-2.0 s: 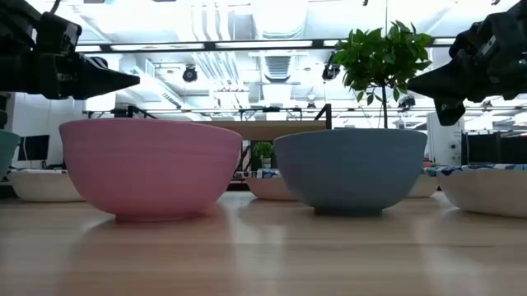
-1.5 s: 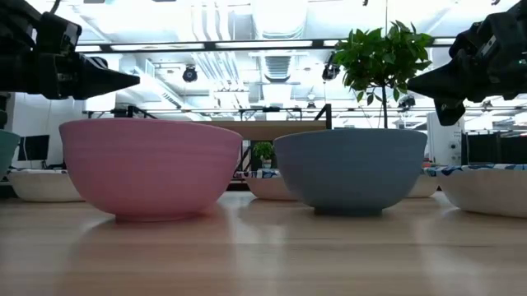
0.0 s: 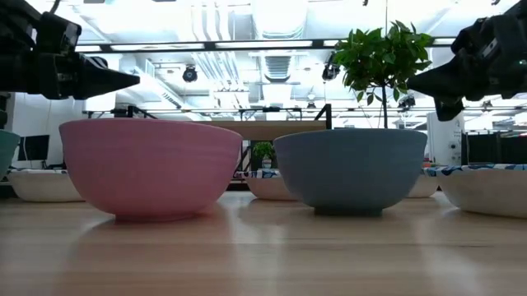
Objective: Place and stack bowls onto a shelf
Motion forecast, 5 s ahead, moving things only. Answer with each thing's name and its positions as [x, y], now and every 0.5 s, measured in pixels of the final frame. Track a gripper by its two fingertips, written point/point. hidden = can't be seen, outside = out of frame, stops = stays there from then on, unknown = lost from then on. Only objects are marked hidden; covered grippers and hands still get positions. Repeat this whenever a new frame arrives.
pink bowl: [152, 169] [152, 169] [152, 169] [152, 169] [152, 169] [152, 169] [152, 169] [152, 169] [130, 164] [92, 163] [117, 63]
robot's left gripper: [138, 81]/[138, 81] [135, 43]/[135, 43] [134, 27]/[134, 27] [158, 33]/[158, 33] [152, 66]/[152, 66] [119, 88]/[119, 88] [109, 101]/[109, 101] [118, 132]/[108, 121] [120, 163]/[109, 156] [116, 162]/[116, 161] [161, 88]/[161, 88]
robot's right gripper: [405, 95]/[404, 96] [402, 85]/[402, 86] [395, 66]/[394, 67] [388, 51]/[388, 52] [394, 4]/[393, 5] outside outside outside outside outside outside

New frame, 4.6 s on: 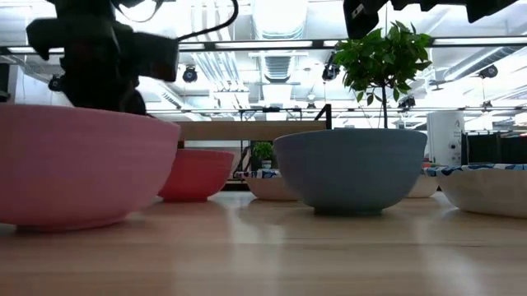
pink bowl: [72, 165] [128, 38] [169, 27] [191, 70] [190, 103] stops
robot's left gripper: [121, 155]/[121, 154] [170, 64]/[170, 64] [174, 21]/[174, 21] [180, 66]/[180, 66] [178, 103]/[178, 103] [173, 105]/[173, 105] [171, 104]/[175, 103] [194, 65]/[196, 57] [185, 17]/[182, 10] [191, 17]/[190, 14] [182, 18]/[180, 10]
robot's right gripper: outside outside outside outside outside outside outside [320, 3]/[320, 4] [305, 59]/[305, 60] [294, 91]/[294, 92] [278, 80]/[278, 80]

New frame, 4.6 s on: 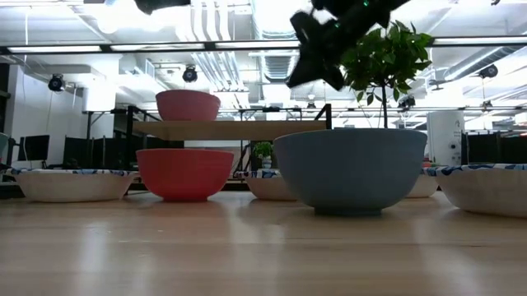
white paper bowl with patterned rim: [502, 190] [502, 190] [502, 190] [502, 190] [502, 190] [499, 176] [483, 96] [398, 34] [294, 25] [263, 67] [270, 103]
robot's left gripper: [189, 3]/outside [179, 17]/[176, 8] outside outside outside outside outside outside outside outside outside
robot's right gripper: [285, 82]/[285, 82] [285, 78]/[285, 79] [388, 29]/[389, 30] outside outside outside outside outside outside [268, 69]/[268, 69] [270, 101]/[270, 101]

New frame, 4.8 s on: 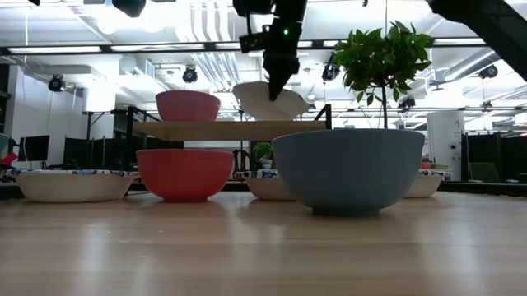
white paper bowl with patterned rim: [271, 102] [270, 105] [268, 109] stops
red bowl: [185, 174] [185, 174] [185, 174] [185, 174] [185, 174] [186, 174] [189, 174] [192, 174] [192, 174] [183, 173] [183, 135]
robot's left gripper: outside outside outside outside [185, 50]/[181, 33] [160, 127]/[154, 122] [167, 152]/[162, 152] [188, 124]/[184, 124] [184, 147]/[179, 150] [181, 166]/[179, 168] [181, 140]/[181, 140]
robot's right gripper: [271, 97]/[271, 97] [270, 106]/[270, 103] [277, 85]/[277, 83] [280, 17]/[278, 26] outside outside outside outside outside outside outside

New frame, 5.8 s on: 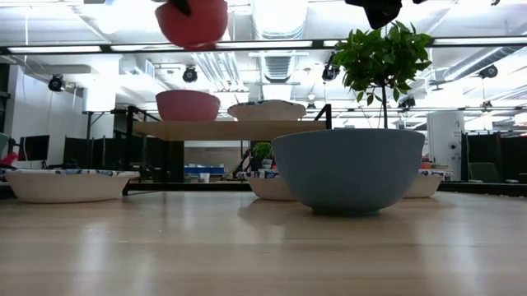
red bowl: [192, 21] [191, 62] [192, 74] [189, 80] [187, 84] [187, 84] [188, 85] [188, 85] [188, 85] [187, 87] [187, 90]
robot's left gripper: [187, 15]/[187, 15] [192, 54]/[192, 54] [192, 67]/[192, 67] [189, 73]/[189, 73] [189, 73]/[188, 73] [189, 73]/[187, 70] [181, 70]/[178, 65] [187, 33]/[182, 26] [203, 29]/[203, 29] [199, 65]/[199, 65] [196, 76]/[196, 76]
robot's right gripper: outside outside outside outside outside outside outside outside outside [321, 6]/[321, 9] [321, 5]/[321, 9]

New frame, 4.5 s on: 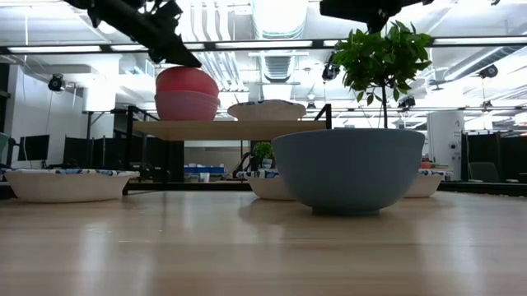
red bowl: [187, 87] [187, 90] [186, 93] [186, 97] stops
robot's left gripper: [199, 65]/[199, 65] [196, 76]/[196, 76] [175, 61]/[175, 61] [169, 83]/[169, 83] [182, 31]/[182, 31] outside outside outside [168, 8]/[168, 8] [165, 14]/[165, 14] [164, 12]/[164, 12]
robot's right gripper: [321, 6]/[321, 9] [321, 5]/[321, 9] [322, 8]/[321, 12] [322, 9]/[321, 12] [320, 2]/[320, 6] outside outside outside [320, 57]/[324, 61] [360, 82]/[363, 83] [353, 88]/[363, 91]

